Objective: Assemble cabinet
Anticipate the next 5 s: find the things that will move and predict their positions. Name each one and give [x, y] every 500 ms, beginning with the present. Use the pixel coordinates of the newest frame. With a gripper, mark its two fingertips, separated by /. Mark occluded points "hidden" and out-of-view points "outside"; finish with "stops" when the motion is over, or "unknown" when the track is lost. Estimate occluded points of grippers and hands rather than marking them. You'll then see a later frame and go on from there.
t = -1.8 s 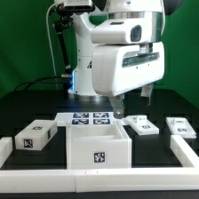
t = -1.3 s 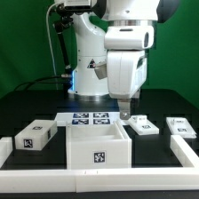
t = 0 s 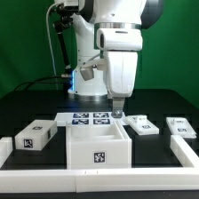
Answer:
white cabinet body: [98, 147] [98, 147] [98, 147] [98, 147] [96, 146] [94, 146] [103, 146] [127, 149] [151, 152] stops
gripper: [116, 116]/[112, 108] [113, 121]/[109, 112] [110, 130]/[106, 119] [107, 134]/[105, 123] [106, 131]/[105, 126] [106, 129]/[106, 128] [117, 129]/[117, 128] [143, 135]/[143, 134] [157, 137]/[157, 136] [157, 133]/[153, 126] [161, 117]/[158, 107]

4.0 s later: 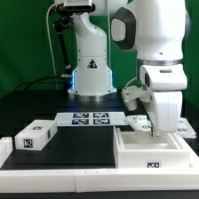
white cabinet door with handle: [181, 127] [181, 127] [181, 127] [181, 127] [181, 127] [181, 127] [181, 127] [180, 127] [180, 127] [169, 119] [154, 117]
gripper: [157, 137]/[157, 136] [157, 133]/[153, 126] [161, 117]/[158, 107] [176, 118]/[173, 109] [181, 117]/[177, 108] [189, 124]/[184, 114] [186, 127]/[182, 117] [182, 126]/[181, 122] [183, 124]/[182, 123] [171, 114]/[170, 113] [156, 113]/[156, 112]

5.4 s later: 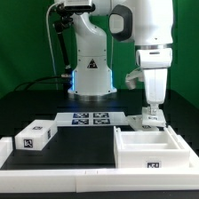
white cabinet door with handle: [154, 117] [146, 118] [147, 118] [150, 119] [150, 119] [152, 119] [151, 119] [151, 119] [150, 122] [151, 125] [151, 126]
gripper: [153, 113]/[153, 113] [147, 114]/[147, 113] [149, 114]/[149, 113] [153, 114]/[153, 114] [152, 115]/[152, 114] [154, 115]/[154, 114] [153, 115]/[153, 114] [153, 115]/[152, 114] [151, 119]/[151, 118] [152, 121]/[152, 120] [154, 123]/[153, 122]

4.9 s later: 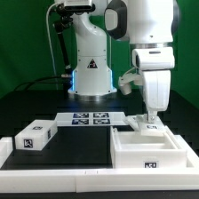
white cabinet door with handle: [151, 125] [153, 132] [155, 137] stops
gripper: [153, 122]/[152, 121] [155, 127]/[155, 126] [157, 134]/[156, 133] [158, 135]/[157, 134] [163, 129]/[159, 122] [165, 109]/[161, 101] [164, 109]/[160, 101] [163, 111]/[151, 104] [162, 112]/[149, 105] [154, 114]/[141, 107] [153, 119]/[141, 111]

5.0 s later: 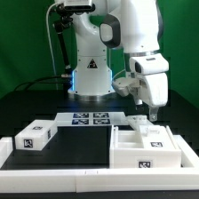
white cabinet door with handle: [142, 125] [142, 125] [142, 126] [133, 117] [124, 111] [121, 111] [122, 112] [120, 113] [118, 115] [119, 116] [120, 117]
gripper: [153, 119]/[141, 111] [146, 124]/[140, 118] [143, 121]/[143, 120] [139, 116]/[139, 115] [125, 106]/[124, 105] [121, 106]/[121, 106] [122, 106]/[122, 105] [123, 108]/[123, 107] [121, 109]/[121, 108] [118, 111]/[118, 110] [122, 111]/[123, 110]

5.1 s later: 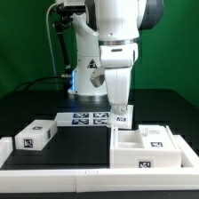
white cabinet door with handle: [121, 117] [122, 117] [125, 119] [125, 119] [125, 119] [124, 120] [125, 120] [124, 120] stops
gripper: [123, 111]/[123, 110] [124, 111]/[124, 110] [127, 113]/[127, 112] [126, 113]/[126, 112] [127, 113]/[127, 112] [126, 115]/[126, 114] [127, 114]/[127, 113] [126, 114]/[126, 113] stops

